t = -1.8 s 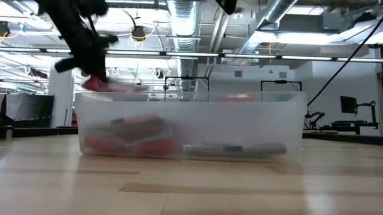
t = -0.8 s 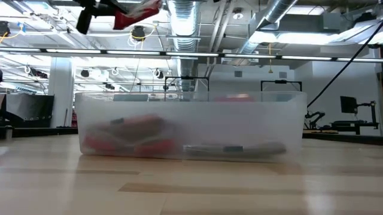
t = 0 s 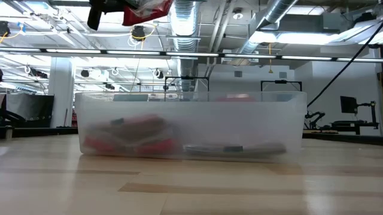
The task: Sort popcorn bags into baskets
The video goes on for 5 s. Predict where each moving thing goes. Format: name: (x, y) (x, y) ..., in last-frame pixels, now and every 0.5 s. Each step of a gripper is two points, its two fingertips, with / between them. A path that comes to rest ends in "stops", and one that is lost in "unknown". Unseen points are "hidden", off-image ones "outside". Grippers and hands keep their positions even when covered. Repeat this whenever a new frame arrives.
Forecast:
red wrapped popcorn bag: (148, 10) (165, 15) (168, 13) (169, 21) (189, 9) (236, 2) (240, 6) (226, 27) hidden (337, 51) (286, 50)
robot's left gripper: (137, 9)/(137, 9) (151, 14)/(151, 14) (151, 10)/(151, 10) (151, 10)/(151, 10) (151, 11)/outside (146, 0)/outside (143, 11)/outside (139, 21)/outside (136, 27)/(145, 4) (129, 35)/(141, 15) (127, 39)/(139, 21)
robot's right gripper: outside outside/(179, 3) (170, 2)/(179, 15) (171, 18)/(172, 20) (185, 3)/(186, 4) outside outside outside outside (349, 22)/(344, 18) (274, 1)/outside

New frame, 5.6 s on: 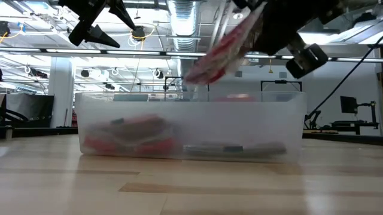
red wrapped popcorn bag: (224, 49) (218, 78) (220, 85) (226, 86) (236, 91) (248, 106) (259, 118) (253, 120) (249, 120) (248, 121) (244, 123)
robot's left gripper: (122, 45)/(136, 28) (121, 46)/(135, 30) (121, 46)/(135, 30) (121, 46)/(135, 30) (120, 47)/(134, 32) (119, 48)/(133, 34) (119, 48)/(133, 34) (119, 48)/(133, 34) (117, 51)/(132, 36) stops
robot's right gripper: (235, 47)/(232, 43) (228, 76)/(223, 70) (231, 78)/(225, 73) (234, 79)/(228, 74) (241, 82)/(224, 66) (269, 83)/(242, 65) (312, 59)/(280, 48) (281, 77)/(279, 76) (280, 101)/(274, 99) (271, 70)/(269, 70) (274, 97)/(272, 97)

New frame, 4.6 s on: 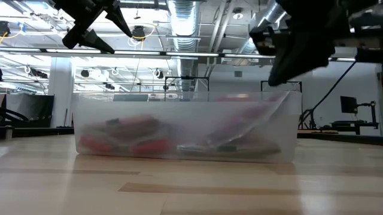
red wrapped popcorn bag: (248, 121) (243, 124) stops
robot's left gripper: (117, 51)/(132, 35) (117, 51)/(132, 35) (119, 56)/(135, 39) (156, 81)/(172, 62) (167, 94)/(183, 75) (168, 94)/(182, 74) (162, 102)/(175, 85) (163, 103)/(176, 85) (162, 107)/(171, 87) (154, 113)/(164, 93) (154, 114)/(164, 94)
robot's right gripper: (273, 82)/(269, 82) (271, 97)/(268, 96) (239, 37)/(238, 37) (250, 71)/(257, 77) (222, 121)/(233, 126) (216, 126)/(228, 130) (211, 134)/(224, 136) (205, 125)/(218, 128) (207, 116)/(219, 119) (215, 128)/(228, 130) (209, 134)/(222, 137)

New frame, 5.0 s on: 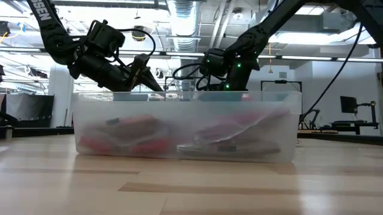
red wrapped popcorn bag: hidden hidden hidden hidden hidden hidden (219, 78) (238, 56) (229, 104) (227, 113) (227, 113)
red wrapped popcorn bag: (274, 141) (279, 141) (281, 141) stops
robot's left gripper: (154, 114)/(164, 94) (152, 116)/(163, 97) (152, 116)/(163, 97) (152, 116)/(163, 97) (152, 117)/(163, 98) (151, 117)/(163, 98) (154, 111)/(165, 91) (157, 107)/(166, 86) stops
robot's right gripper: (209, 134)/(222, 137) (200, 127)/(214, 132) (214, 123)/(226, 126) (224, 129)/(236, 131) (221, 138)/(228, 140) (223, 120)/(223, 120) (228, 76)/(228, 76) (250, 54)/(251, 54) (248, 105)/(253, 107) (256, 70)/(285, 78) (284, 96)/(306, 100)

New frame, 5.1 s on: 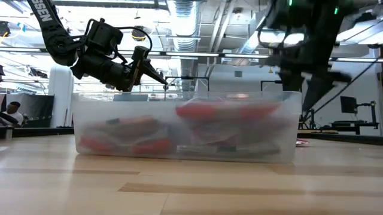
red wrapped popcorn bag: (241, 130) (241, 130) (241, 130) (241, 130) (241, 130) (241, 130) (232, 130) (229, 130) stops
red wrapped popcorn bag: (227, 113) (227, 113) (227, 113) (227, 113) (227, 113) (227, 113) (218, 112) (214, 112) stops
red wrapped popcorn bag: (284, 142) (282, 141) (281, 140) (263, 119) (237, 87) (202, 53) (145, 88) (120, 107) (115, 116) stops
translucent plastic bin: (186, 126) (186, 126) (186, 126) (186, 126) (186, 126) (186, 126) (180, 126) stops
robot's left gripper: (158, 106)/(166, 83) (158, 107)/(166, 84) (156, 110)/(166, 88) (156, 109)/(166, 87) (157, 108)/(166, 87) (156, 109)/(166, 88) (157, 108)/(167, 85) (156, 107)/(165, 85) (161, 89)/(166, 66) (152, 106)/(161, 84) (141, 123)/(154, 104)
robot's right gripper: (284, 106)/(304, 110) (268, 137)/(282, 141) (272, 143)/(273, 143) (259, 112)/(259, 112) (245, 74)/(245, 75) (214, 40)/(214, 40) (163, 65)/(163, 65) (165, 74)/(172, 80) (183, 59)/(199, 72) (214, 108)/(227, 113) (205, 139)/(219, 145)

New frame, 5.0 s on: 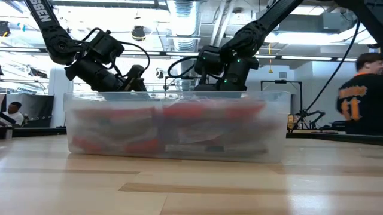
robot's left gripper: (141, 123)/(154, 104) (138, 133)/(154, 114) (154, 116)/(165, 94) (143, 127)/(153, 115) (132, 139)/(135, 136) (124, 143)/(125, 143) (124, 143)/(124, 143) (124, 143)/(125, 143) (131, 138)/(132, 137) (147, 76)/(148, 74) (128, 28)/(128, 27)
robot's right gripper: (205, 139)/(219, 145) (207, 140)/(208, 140) (198, 117)/(198, 117) (192, 115)/(202, 121) (185, 111)/(196, 118) (185, 115)/(194, 122) (182, 128)/(194, 134) (173, 131)/(184, 139) (179, 129)/(179, 129) (196, 79)/(196, 80) (195, 44)/(195, 44)

